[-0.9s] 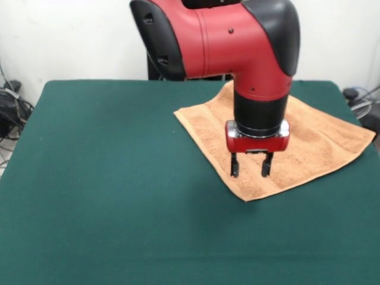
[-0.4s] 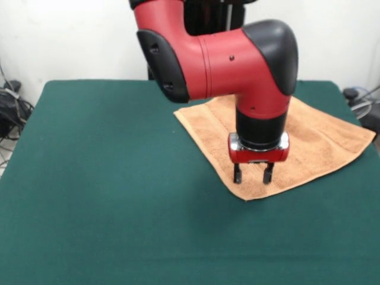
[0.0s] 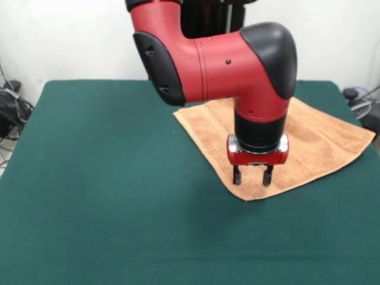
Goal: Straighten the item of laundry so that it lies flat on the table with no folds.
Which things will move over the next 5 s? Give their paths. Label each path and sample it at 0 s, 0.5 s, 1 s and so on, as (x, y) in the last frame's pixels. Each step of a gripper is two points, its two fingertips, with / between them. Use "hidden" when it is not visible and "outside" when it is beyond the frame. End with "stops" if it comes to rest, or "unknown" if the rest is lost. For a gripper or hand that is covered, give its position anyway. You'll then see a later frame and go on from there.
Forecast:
orange towel: (269, 138) (268, 139) (268, 139) (268, 139) (268, 139) (268, 139) (268, 139) (268, 139) (268, 139) (268, 139) (262, 142)
gripper: (264, 185)/(242, 186) (249, 186)/(246, 186) (247, 186)/(247, 186) (247, 186)/(247, 186) (247, 186)/(247, 186) (247, 185)/(246, 185) (246, 185)/(246, 185) (246, 185)/(246, 185) (246, 185)/(245, 185) (245, 184)/(245, 184) (236, 185)/(236, 185)

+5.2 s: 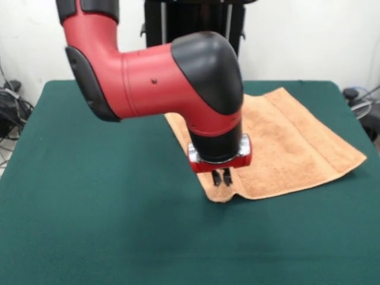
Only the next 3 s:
orange towel: (259, 144) (247, 153) (244, 155) (242, 158) stops
gripper: (225, 185)/(225, 185) (200, 183)/(200, 183) (194, 183)/(194, 183) (203, 182)/(179, 184) (195, 183)/(171, 185) (230, 174)/(207, 178) (281, 159)/(258, 165)

